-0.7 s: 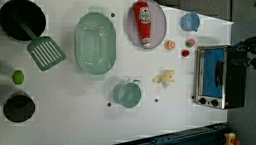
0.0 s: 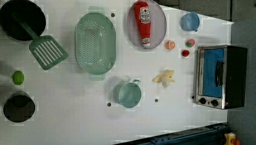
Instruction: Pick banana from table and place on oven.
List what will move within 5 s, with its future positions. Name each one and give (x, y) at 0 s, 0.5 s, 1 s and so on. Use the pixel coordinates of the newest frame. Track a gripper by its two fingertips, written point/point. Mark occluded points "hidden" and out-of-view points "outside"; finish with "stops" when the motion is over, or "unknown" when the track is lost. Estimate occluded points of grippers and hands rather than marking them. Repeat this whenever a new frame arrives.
peeled toy banana: (165, 78) (165, 78) (165, 78) (165, 79) (165, 80) (165, 77) (190, 76) (235, 74) (250, 76) (247, 80) (246, 80)
black two-finger robot gripper: outside outside (170, 70)/(179, 83) (164, 73)/(174, 85) (160, 74)/(170, 84) (163, 74)/(170, 79) (186, 72)/(196, 79) outside outside (245, 75)/(254, 81) (243, 73)/(253, 82)

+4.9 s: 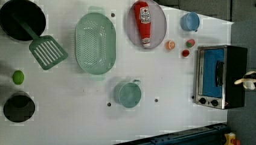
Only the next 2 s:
peeled toy banana: (246, 81) (244, 79) (243, 77) stops
black two-finger robot gripper: (244, 76)/(254, 84) (242, 65)/(250, 76) (240, 57)/(247, 72) (233, 61)/(243, 76) (232, 65)/(240, 82)

